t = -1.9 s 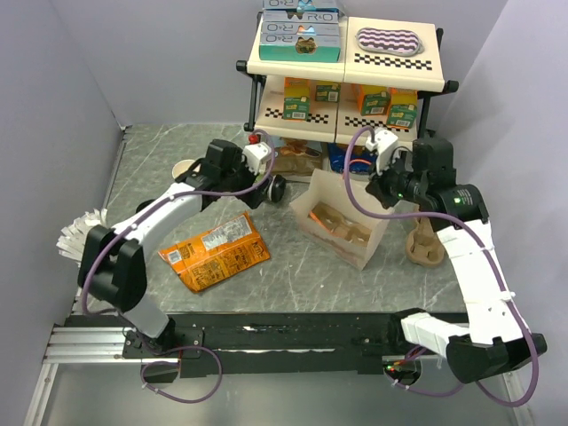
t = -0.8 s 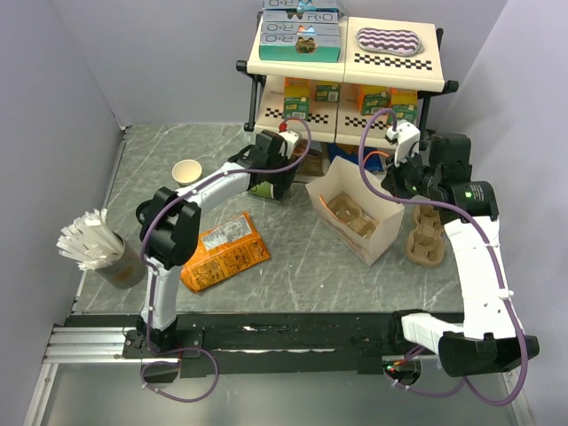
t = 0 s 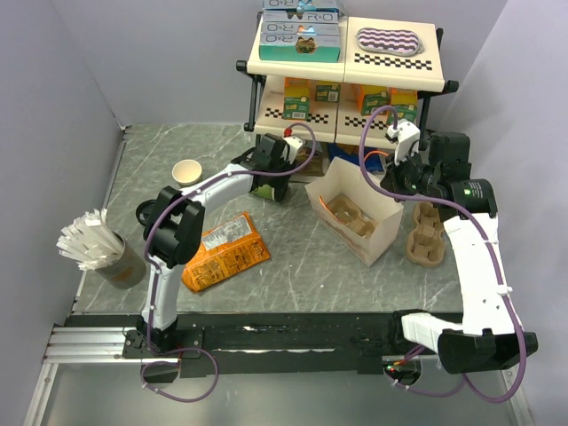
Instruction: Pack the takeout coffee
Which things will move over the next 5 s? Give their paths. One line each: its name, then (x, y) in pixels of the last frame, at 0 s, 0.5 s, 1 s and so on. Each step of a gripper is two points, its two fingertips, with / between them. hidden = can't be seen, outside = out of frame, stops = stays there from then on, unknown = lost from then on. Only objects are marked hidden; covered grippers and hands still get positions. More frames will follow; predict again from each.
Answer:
green coffee cup with black lid: (266, 189) (263, 189) (262, 187) (262, 187) (263, 187) (264, 188) (269, 192) (275, 194) (279, 196) stops
paper bag with orange handles: (355, 210) (363, 210) (371, 211) stops
robot's left gripper: (274, 176)/(285, 183) (275, 177)/(280, 180) (261, 155)/(280, 168) (229, 149)/(251, 152) (235, 173)/(255, 173) (245, 175)/(254, 174) (250, 184)/(252, 184) (257, 186)/(258, 185) (261, 187)/(262, 187) (261, 191)/(263, 190) (261, 194)/(264, 193)
robot's right gripper: (382, 183)/(382, 183) (387, 182)/(387, 182) (390, 152)/(407, 142) (295, 186)/(305, 171) (259, 196)/(272, 189) (261, 196)/(275, 192) (275, 197)/(289, 194) stops

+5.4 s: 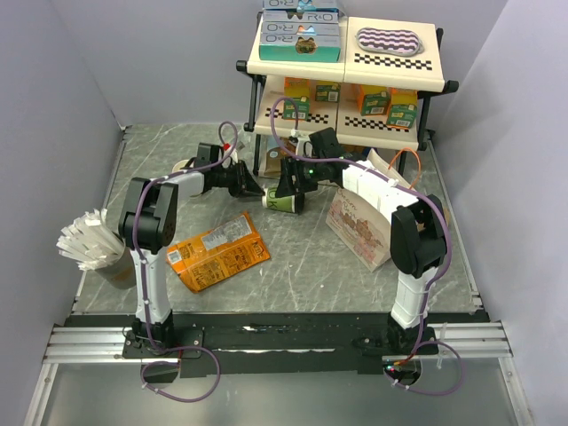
green coffee cup with black lid: (283, 200) (282, 206) (279, 204) (281, 197) (288, 195) (292, 194) (286, 192) (279, 187) (278, 192) (278, 204) (276, 216)
robot's left gripper: (264, 194)/(265, 194) (266, 199)/(266, 199) (262, 191)/(262, 191) (262, 198)/(262, 198) (274, 203)/(274, 203) (282, 212)/(282, 212) (288, 213)/(288, 213) (274, 217)/(287, 240) (209, 181)/(236, 189) (240, 180)/(253, 187) (252, 189)/(258, 210)
robot's right gripper: (276, 196)/(290, 193) (281, 194)/(296, 191) (286, 190)/(305, 189) (285, 194)/(304, 199) (280, 187)/(298, 206) (276, 189)/(293, 211) (267, 192)/(282, 211) (263, 183)/(275, 197) (270, 200)/(283, 198) (271, 219)/(280, 199) (268, 231)/(272, 206)

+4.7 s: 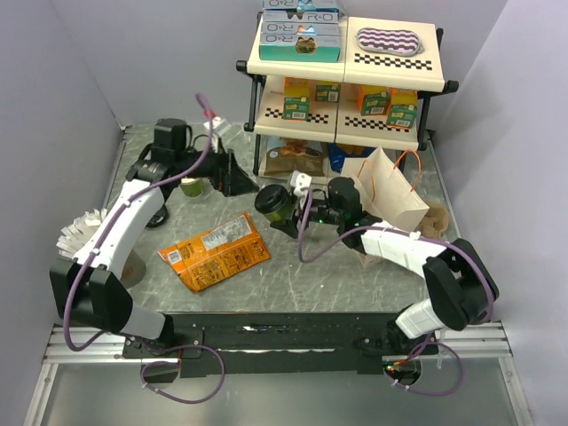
green coffee cup with black lid: (277, 208) (275, 219) (273, 228) (273, 230) (273, 231) (273, 231) (272, 232) (267, 231) (270, 223) (273, 207) (275, 183)
robot's left gripper: (248, 177)/(259, 188) (254, 192)/(258, 217) (259, 201)/(257, 234) (266, 207)/(262, 240) (267, 207)/(264, 240) (266, 209)/(262, 239) (261, 213)/(259, 238) (254, 217)/(252, 242) (258, 208)/(259, 233) (260, 192)/(263, 218) (259, 168)/(265, 195)
robot's right gripper: (270, 224)/(277, 201) (267, 234)/(271, 208) (270, 244)/(270, 218) (270, 244)/(270, 218) (269, 246)/(269, 219) (269, 246)/(269, 220) (271, 247)/(270, 215) (281, 210)/(290, 174) (384, 141)/(420, 129) (395, 175)/(421, 170) (402, 193)/(408, 192)

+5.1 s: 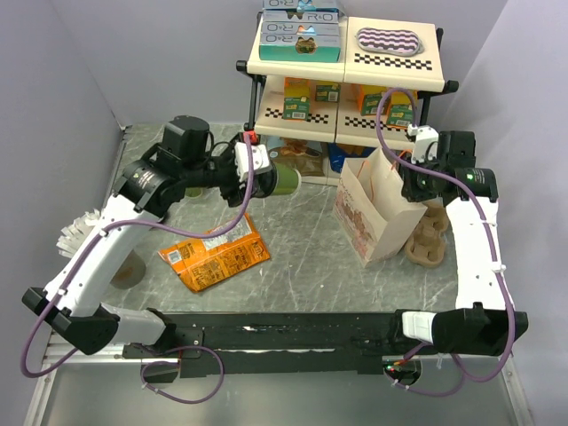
green coffee cup with black lid: (275, 179) (283, 149) (297, 157) (311, 196) (312, 201) hidden hidden hidden hidden (302, 216) (301, 217)
paper bag with orange handles: (379, 208) (349, 211) (335, 211) (332, 210) (325, 216) (319, 221) (319, 222) (318, 218) (317, 218) (309, 218) (307, 218)
brown pulp cup carrier: hidden (343, 217) (333, 218) (331, 222) (325, 230) (321, 236) (321, 236) (319, 226) (319, 224) (315, 223) (312, 225)
robot's left gripper: (258, 164)/(265, 191) (260, 135)/(270, 164) (274, 141)/(282, 170) (294, 180)/(295, 210) (303, 191)/(299, 221) (309, 196)/(301, 224) (310, 204)/(300, 230) (308, 205)/(297, 229) (301, 203)/(290, 227) stops
robot's right gripper: (403, 193)/(406, 192) (369, 194)/(369, 194) (359, 186)/(359, 186) (353, 185)/(353, 185) (347, 191)/(347, 191) (338, 197)/(338, 197) (339, 198)/(339, 198) (335, 205)/(335, 205) (335, 202)/(335, 202) (325, 198)/(325, 198) (325, 195)/(325, 195)

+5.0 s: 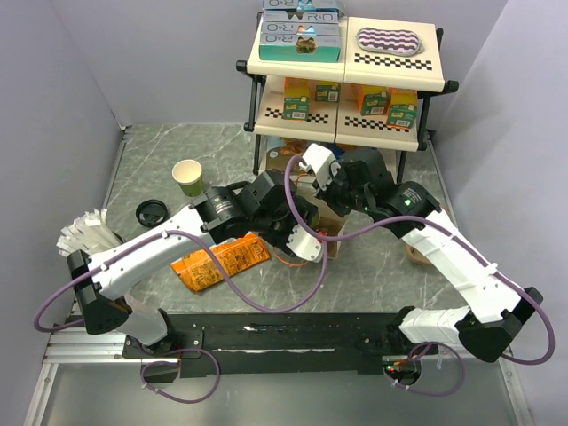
brown pulp cup carrier: (312, 225) (307, 225) (306, 220) (309, 222) (313, 221) (313, 218) (310, 218) (310, 218) (310, 218) (310, 215) (311, 212)
robot's left gripper: (300, 206)/(289, 230) (298, 209)/(286, 232) (300, 211)/(287, 233) (291, 204)/(278, 226) (288, 204)/(275, 224) (291, 206)/(277, 226) (288, 212)/(275, 232) (290, 205)/(277, 225) (288, 204)/(276, 224) (290, 203)/(278, 222) (291, 198)/(281, 218)
robot's right gripper: (325, 195)/(325, 195) (319, 192)/(319, 192) (313, 191)/(313, 191) (317, 193)/(317, 193) (322, 196)/(322, 196) (323, 192)/(323, 192) (319, 191)/(319, 191) (315, 195)/(315, 195) (313, 198)/(313, 198) (314, 196)/(314, 196) (316, 193)/(316, 193)

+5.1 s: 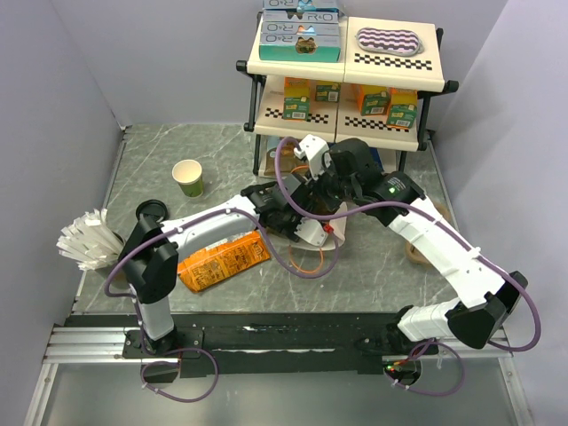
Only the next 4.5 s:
brown pulp cup carrier: (311, 211) hidden hidden (299, 226) hidden hidden hidden hidden hidden hidden
robot's left gripper: (291, 198)/(281, 217) (293, 190)/(279, 218) (293, 194)/(281, 223) (301, 200)/(288, 230) (311, 188)/(304, 220) (307, 160)/(314, 191) (262, 101)/(283, 123) (172, 140)/(203, 168) (110, 193)/(139, 206) (97, 203)/(115, 209)
robot's right gripper: (316, 193)/(316, 193) (317, 187)/(317, 187) (319, 185)/(319, 185) (322, 192)/(322, 192) (329, 183)/(329, 183) (333, 180)/(333, 180) (330, 181)/(338, 176) (337, 166)/(362, 147) (323, 152)/(346, 134) (317, 157)/(339, 139)

